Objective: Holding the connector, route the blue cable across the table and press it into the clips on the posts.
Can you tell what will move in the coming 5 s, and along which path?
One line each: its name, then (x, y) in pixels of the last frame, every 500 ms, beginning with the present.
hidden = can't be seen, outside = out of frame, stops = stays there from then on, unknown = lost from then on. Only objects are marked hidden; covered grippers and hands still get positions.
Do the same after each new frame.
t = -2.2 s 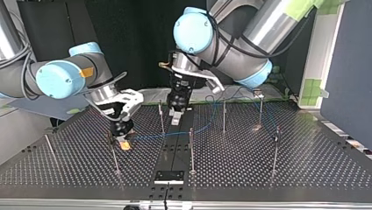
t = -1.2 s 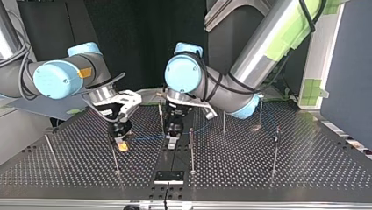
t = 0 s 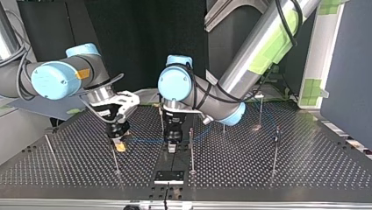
robot's left gripper: (172, 151) (171, 150) (173, 148) (173, 149) (170, 147) (171, 142) (171, 144) (171, 143) (169, 134) (169, 123) (172, 110)
robot's right gripper: (126, 142) (125, 142) (125, 142) (124, 142) (124, 142) (125, 142) (124, 142) (125, 142) (128, 136) (131, 126) (133, 117)

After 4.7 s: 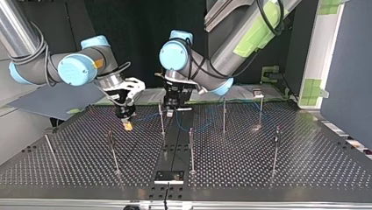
blue cable with connector: (212, 117) (207, 115) (206, 113) (206, 113) (205, 113) (206, 113) (206, 114) (203, 115) stops
robot's left gripper: (170, 116) (172, 107) (172, 97) (169, 101) (172, 108) (176, 114) (174, 114) (179, 124) (176, 121) (179, 116) (177, 112)
robot's right gripper: (132, 122) (135, 113) (140, 99) (135, 99) (131, 101) (126, 104) (124, 108) (118, 111) (113, 112) stops

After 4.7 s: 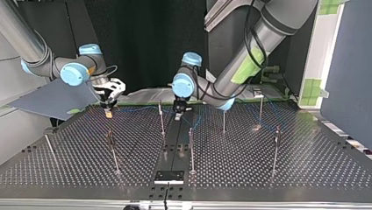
robot's left gripper: (178, 115) (172, 106) (157, 99) (147, 89) (148, 86) (145, 94) (139, 104) (138, 113) (142, 110) (141, 112) (141, 115)
robot's right gripper: (113, 111) (113, 111) (107, 110) (103, 111) stops

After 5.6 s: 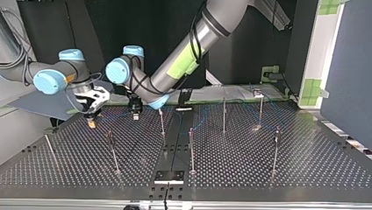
blue cable with connector: (203, 116) (202, 117) (201, 118) (200, 119) (199, 120) stops
robot's left gripper: (137, 119) (132, 120) (128, 120) (124, 121) (124, 126) (128, 133) (127, 130) (123, 128) (114, 118) (117, 117) (118, 122)
robot's right gripper: (97, 121) (91, 126) (83, 132) (77, 137) (73, 139) (78, 139) (79, 139) (78, 139) (81, 134) (81, 134) (74, 138)

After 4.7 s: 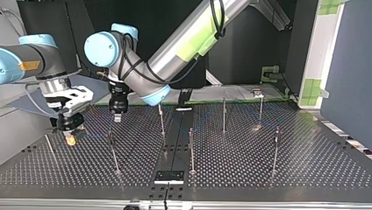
robot's left gripper: (118, 120) (116, 121) (125, 132) (132, 139) (130, 139) (130, 135) (123, 125) (129, 119) (138, 120) (148, 109) (163, 97)

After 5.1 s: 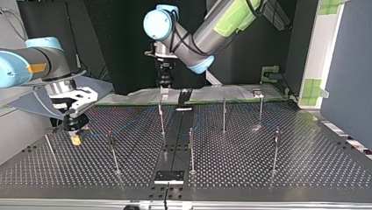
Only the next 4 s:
robot's left gripper: (164, 96) (170, 88) (176, 80) (183, 73) (189, 65) (195, 57) stops

